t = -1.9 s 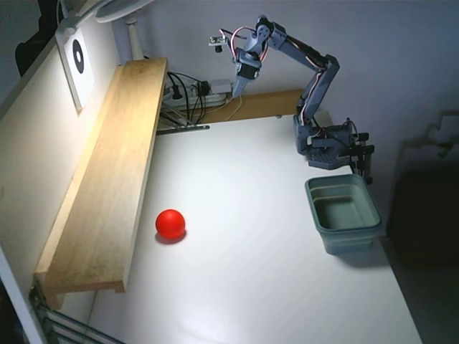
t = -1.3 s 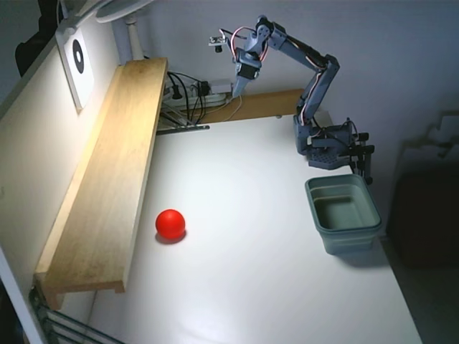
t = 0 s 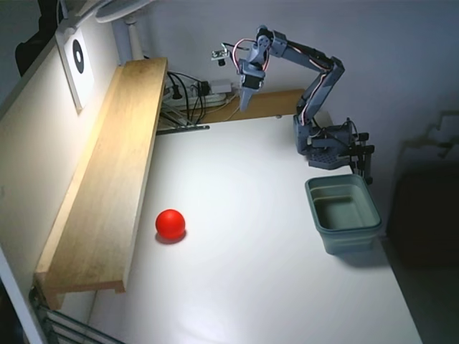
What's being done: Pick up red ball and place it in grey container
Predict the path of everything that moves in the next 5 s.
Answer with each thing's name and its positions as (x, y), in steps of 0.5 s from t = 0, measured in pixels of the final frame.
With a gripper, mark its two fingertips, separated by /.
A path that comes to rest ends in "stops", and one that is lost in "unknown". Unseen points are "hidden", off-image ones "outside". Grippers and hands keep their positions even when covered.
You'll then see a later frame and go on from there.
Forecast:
gripper: (240, 109)/(240, 114) (241, 114)/(240, 128) (244, 125)/(254, 139) (248, 137)/(260, 151) (251, 153)/(263, 167) (250, 156)/(262, 170) (243, 163)/(254, 178) (239, 167)/(252, 182) (234, 172)/(248, 187) (231, 178)/(245, 193) (227, 184)/(242, 199)

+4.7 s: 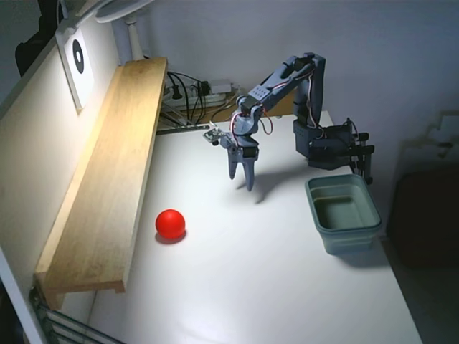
gripper: (231, 180)/(247, 195) (222, 186)/(237, 202) (213, 192)/(228, 207) (208, 192)/(223, 208) (200, 192)/(214, 207) (193, 190)/(207, 206) (186, 187)/(200, 203) (191, 192)/(207, 207) (187, 197)/(203, 212) (177, 204)/(193, 220) (166, 203)/(181, 220)

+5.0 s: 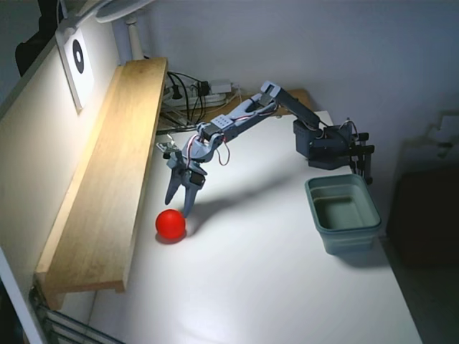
gripper: (166, 203)/(181, 220) (163, 207)/(177, 223) (163, 207)/(177, 223) (163, 207)/(177, 223) (162, 209)/(176, 226) (164, 215)/(178, 231) (164, 216)/(179, 233) (166, 218)/(181, 234) (160, 215)/(175, 232) stops

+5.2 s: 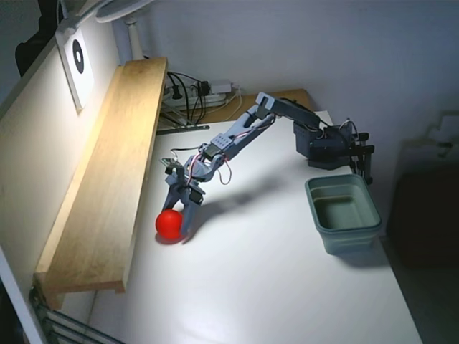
red ball: (170, 224) (169, 224) (169, 224) (169, 224) (178, 219) (187, 215) (195, 210) (199, 207) (200, 205) (196, 197) (192, 188)
gripper: (161, 220)/(176, 236) (160, 220)/(175, 236) (159, 221)/(169, 233) (159, 221)/(169, 233) (163, 222)/(173, 233) (176, 216)/(186, 227) (189, 210)/(200, 220) (190, 208)/(201, 219) (191, 205)/(202, 215) (185, 195)/(196, 205) (183, 188)/(193, 198)

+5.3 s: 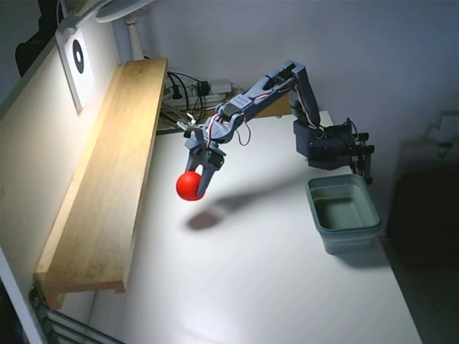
red ball: (191, 186) (201, 167) (217, 175) (244, 183) (281, 191) (297, 190) (297, 183) (314, 183) (330, 182) (344, 200) (343, 209)
gripper: (182, 186)/(192, 196) (191, 168)/(203, 177) (196, 169)/(209, 178) (229, 186)/(249, 193) (266, 196)/(291, 200) (283, 196)/(310, 198) (284, 189)/(310, 191) (305, 190)/(332, 191) (328, 191)/(356, 189) (333, 190)/(368, 187) (333, 188)/(374, 185)

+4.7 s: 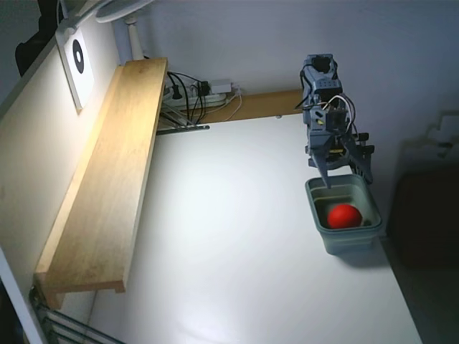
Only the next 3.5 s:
red ball: (344, 219) (342, 202) stops
gripper: (333, 188)/(374, 185) (332, 189)/(373, 186) (300, 188)/(335, 189) (255, 171)/(276, 176) (228, 143)/(235, 148) (226, 119)/(227, 121) (233, 104)/(233, 105) (235, 101)/(235, 101)

